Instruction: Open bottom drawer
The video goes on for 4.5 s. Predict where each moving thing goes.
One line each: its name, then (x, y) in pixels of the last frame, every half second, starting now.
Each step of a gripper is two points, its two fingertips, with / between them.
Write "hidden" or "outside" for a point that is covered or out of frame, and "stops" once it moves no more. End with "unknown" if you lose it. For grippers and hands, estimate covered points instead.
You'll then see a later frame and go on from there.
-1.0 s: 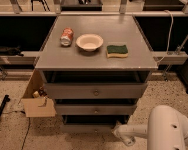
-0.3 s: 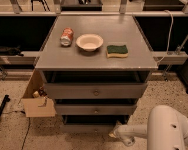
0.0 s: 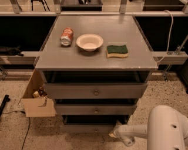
gray drawer with small knob: (95, 124) (95, 125) (95, 127) (96, 127) (96, 127) (96, 128) stops
robot gripper with yellow fingertips: (118, 121)/(109, 134) (120, 123)/(110, 137) (122, 127)/(111, 142) (123, 127)/(110, 146) (124, 128)/(110, 145) (125, 130)/(110, 148) (125, 132)/(110, 149) stops

